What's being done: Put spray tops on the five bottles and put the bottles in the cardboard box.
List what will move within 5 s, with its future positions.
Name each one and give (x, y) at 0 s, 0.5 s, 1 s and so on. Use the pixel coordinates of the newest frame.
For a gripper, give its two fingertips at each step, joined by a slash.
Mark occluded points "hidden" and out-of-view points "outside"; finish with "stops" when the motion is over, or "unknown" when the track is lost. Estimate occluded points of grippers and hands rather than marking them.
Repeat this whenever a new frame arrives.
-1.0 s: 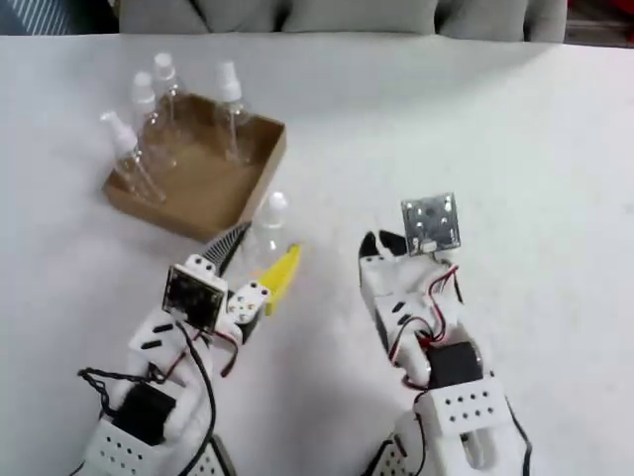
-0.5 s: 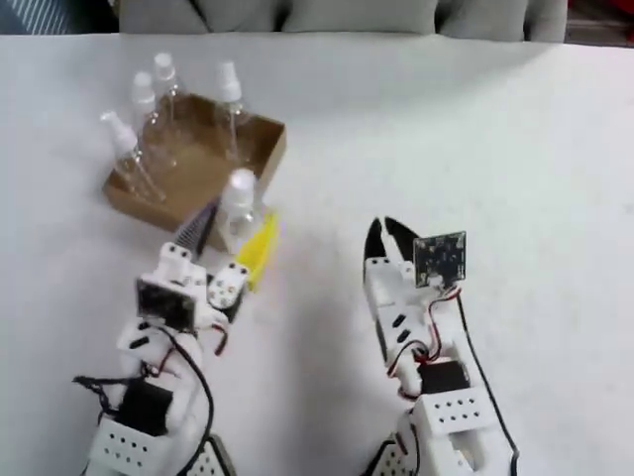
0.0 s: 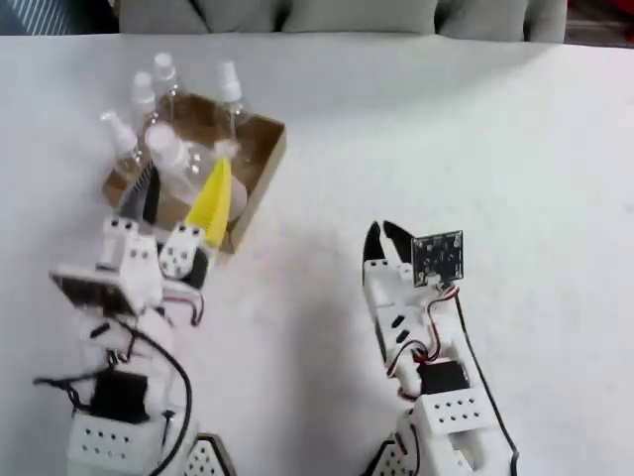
clear spray bottle with white top: (196, 176) (190, 148) (187, 129) (196, 142) (202, 147) (208, 153) (214, 158) (218, 159) (222, 161) stops
left gripper: (153, 161)/(225, 157) (159, 134)/(219, 128) (166, 115)/(216, 108) (178, 126)/(224, 124) (186, 131)/(231, 131) (193, 135)/(237, 137) (198, 141)/(243, 145) (195, 152)/(245, 157) (191, 163)/(248, 170) (184, 177)/(246, 185) (167, 203)/(232, 210)
right gripper: (375, 221)/(384, 221) (375, 221)/(384, 221) (375, 221)/(384, 221) (375, 223)/(383, 223) (375, 223)/(383, 223) (375, 223)/(383, 223) (375, 223)/(383, 223) (375, 224)/(383, 224) (375, 225)/(383, 225) (375, 227)/(383, 227) (375, 235)/(383, 235)

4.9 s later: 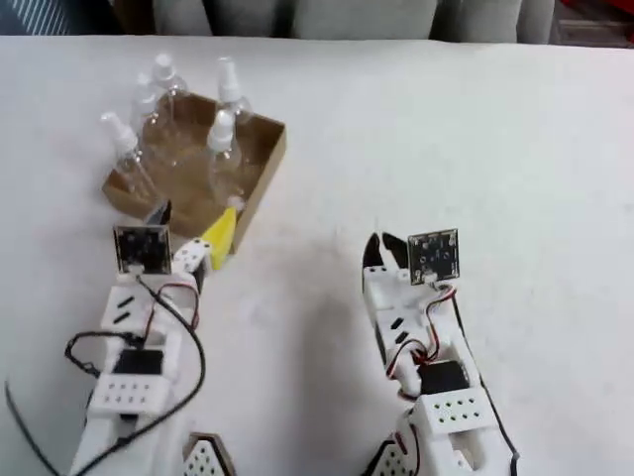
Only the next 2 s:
left gripper: (168, 200)/(233, 207) (165, 232)/(233, 236) (166, 269)/(227, 272) (173, 286)/(195, 289) (178, 297)/(189, 299)
right gripper: (375, 232)/(383, 232) (370, 251)/(379, 251) (362, 273)/(371, 273) (358, 292)/(366, 291) (361, 300)/(369, 299)

